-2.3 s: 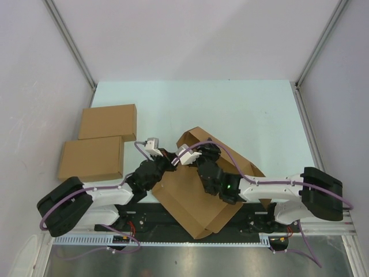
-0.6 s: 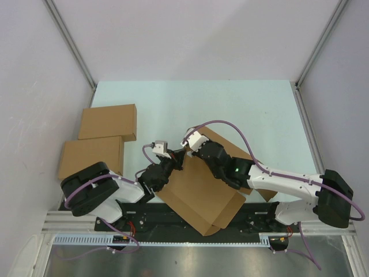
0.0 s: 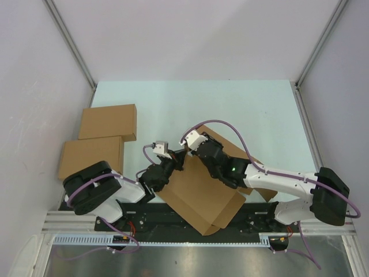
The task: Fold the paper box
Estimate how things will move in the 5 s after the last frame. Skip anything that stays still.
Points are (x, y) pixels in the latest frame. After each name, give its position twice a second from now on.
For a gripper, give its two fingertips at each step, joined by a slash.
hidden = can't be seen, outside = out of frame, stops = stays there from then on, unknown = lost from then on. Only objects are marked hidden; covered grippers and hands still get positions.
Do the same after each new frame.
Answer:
robot's left gripper: (186, 149)/(186, 149) (187, 149)/(187, 149) (187, 150)/(187, 150) (187, 150)/(187, 150) (186, 150)/(188, 150) (176, 149)/(183, 151) (172, 146)/(183, 146) (182, 148)/(192, 150) (187, 152)/(198, 154) (190, 147)/(202, 150) (196, 144)/(202, 146)
robot's right gripper: (204, 141)/(209, 136) (203, 134)/(211, 127) (201, 137)/(207, 131) (208, 133)/(208, 132) (208, 132)/(208, 132) (208, 134)/(208, 134) (208, 135)/(208, 135) stops

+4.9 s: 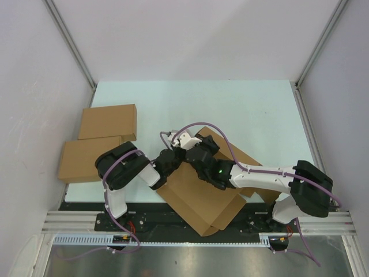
unfolded brown cardboard box: (210, 181) (210, 182) (213, 181) (213, 182) (213, 182) (214, 182) (219, 182) (221, 181) (221, 180) (215, 163) (207, 157)
robot's left gripper: (192, 144)/(203, 146) (198, 143)/(200, 144) (197, 143)/(199, 144) (197, 144)/(199, 144) (195, 142)/(202, 145) (198, 141)/(200, 142) (203, 139)/(204, 139) (201, 139)/(201, 139) (201, 138)/(202, 138) (183, 131)/(184, 131) (174, 128)/(174, 128)
robot's right gripper: (208, 137)/(209, 137) (204, 143)/(210, 137) (197, 133)/(212, 124) (203, 122)/(216, 116) (199, 126)/(211, 121) (202, 126)/(214, 122) (204, 126)/(216, 122) (204, 127)/(215, 123) (205, 126)/(220, 123) (216, 117)/(237, 114) (239, 121)/(257, 121)

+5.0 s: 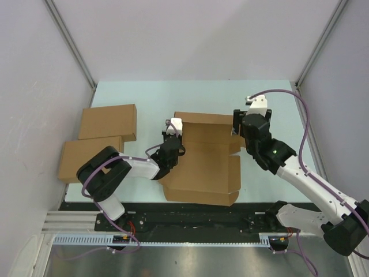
robot's right gripper: (239, 120)/(257, 120) (234, 129)/(249, 127) (240, 125)/(242, 124) (233, 127)/(233, 127) (231, 133)/(244, 136) (243, 154)/(251, 156) (236, 150)/(244, 153) (237, 146)/(240, 147) (228, 149)/(228, 149) (223, 150)/(227, 151) (265, 124)/(272, 128)

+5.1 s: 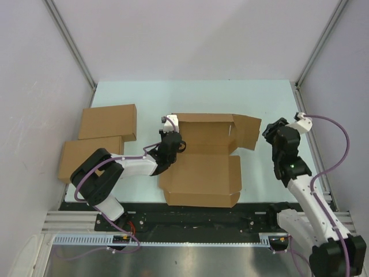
robot's left gripper: (173, 132)/(173, 132) (173, 132)/(173, 132) (173, 132)/(173, 132) (174, 132)/(174, 132) (174, 132)/(174, 132) (174, 132)/(174, 132) (174, 132)/(174, 132) (173, 133)/(173, 133) (173, 132)/(173, 132) (174, 133)/(174, 133) (180, 127)/(180, 127)
robot's right gripper: (268, 125)/(275, 129) (263, 127)/(268, 133) (261, 124)/(270, 131) (254, 132)/(263, 137) (252, 134)/(254, 135) (246, 137)/(247, 137) (237, 140)/(237, 140) (238, 138)/(238, 138) (246, 135)/(246, 135) (244, 134)/(253, 136) (249, 136)/(260, 139)

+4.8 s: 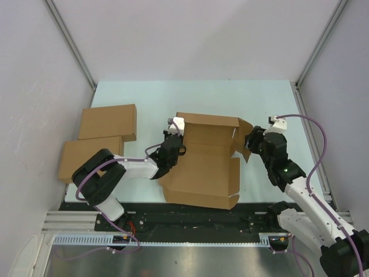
unfolded brown cardboard box: (205, 160) (207, 160) (207, 164) (204, 163) (201, 162) (198, 161) (197, 160) stops
robot's left gripper: (176, 130)/(176, 130) (184, 126)/(184, 126) (188, 129)/(188, 129) (179, 129)/(179, 129) (175, 129)/(175, 129) (173, 129)/(173, 129) stops
robot's right gripper: (247, 136)/(257, 138) (255, 135)/(264, 138) (254, 137)/(257, 138) (246, 135)/(252, 138) (248, 140)/(249, 140) (241, 138)/(241, 138) (242, 134)/(242, 134) (238, 134)/(238, 134) (228, 133)/(228, 133) (220, 137)/(225, 138) (218, 139)/(231, 140)

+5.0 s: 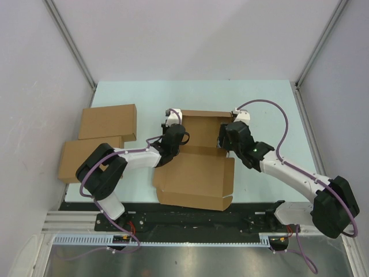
robot's right gripper: (218, 138)/(231, 139) (223, 136)/(229, 136) (219, 137)/(229, 137) (221, 132)/(234, 133) (249, 128)/(260, 132) (235, 138)/(246, 141) (226, 139)/(237, 141) (224, 131)/(235, 133) (224, 127)/(228, 127) (221, 127)/(231, 127) (225, 125)/(228, 125)

